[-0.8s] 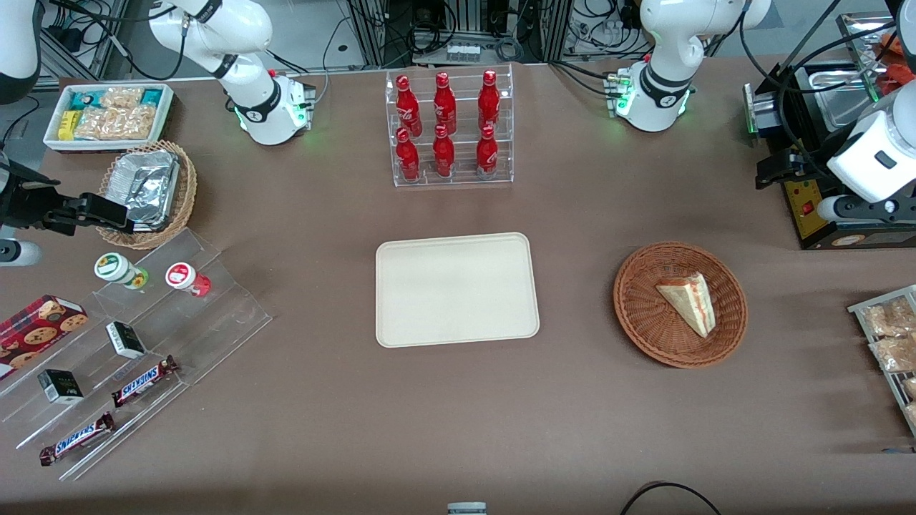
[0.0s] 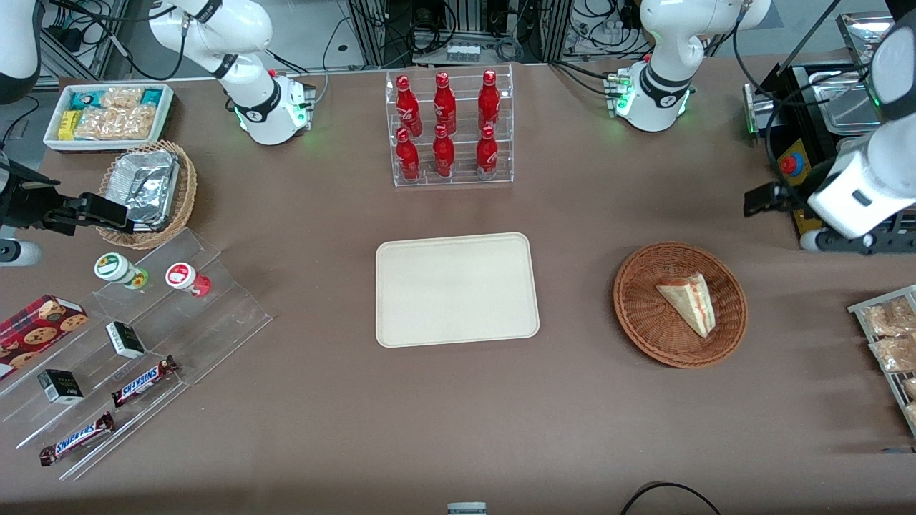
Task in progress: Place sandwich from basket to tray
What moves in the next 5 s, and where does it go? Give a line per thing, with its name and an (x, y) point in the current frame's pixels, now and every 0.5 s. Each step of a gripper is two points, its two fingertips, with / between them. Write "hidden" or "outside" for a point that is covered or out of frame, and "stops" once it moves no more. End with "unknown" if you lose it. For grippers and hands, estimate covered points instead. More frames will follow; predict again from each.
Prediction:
triangular sandwich: (690, 302) (690, 302) (690, 302) (690, 302) (690, 302) (690, 302) (690, 302) (690, 302) (690, 302) (687, 296) (652, 294)
gripper: (748, 211)/(803, 213) (729, 249)/(780, 250) (715, 273)/(763, 273) (705, 286)/(749, 278) (696, 298)/(731, 278) (690, 296)/(722, 275) (684, 295)/(714, 273) (678, 298)/(706, 276) (681, 293)/(694, 282) (692, 284)/(700, 278) (652, 278)/(658, 275)

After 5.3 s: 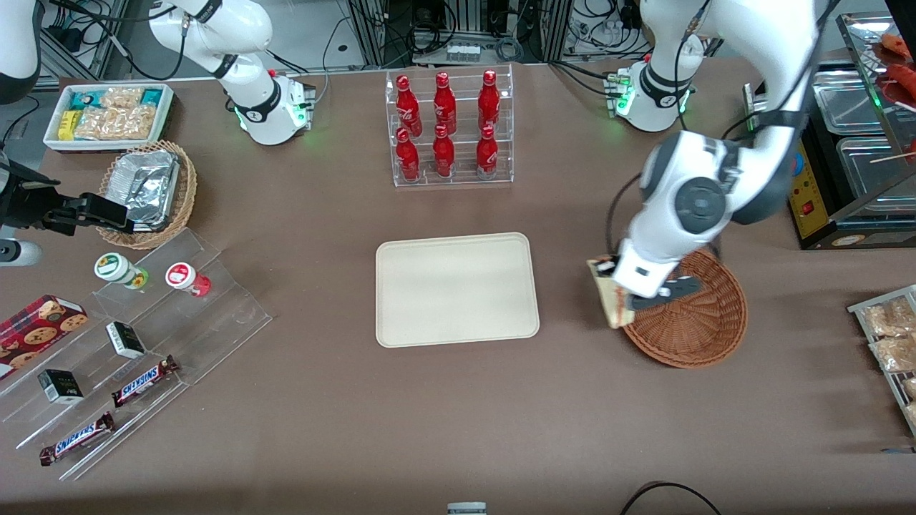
triangular sandwich: (611, 292) (539, 294) (490, 290) (470, 288) stops
gripper: (613, 273)/(619, 271) (539, 275)/(546, 274) (487, 273)/(494, 272) (465, 271)/(471, 269) (464, 273)/(470, 272) (464, 274)/(470, 272) (461, 277)/(472, 274) (445, 281)/(482, 272) (453, 273)/(497, 267) (528, 285)/(577, 279) (617, 286)/(668, 284)

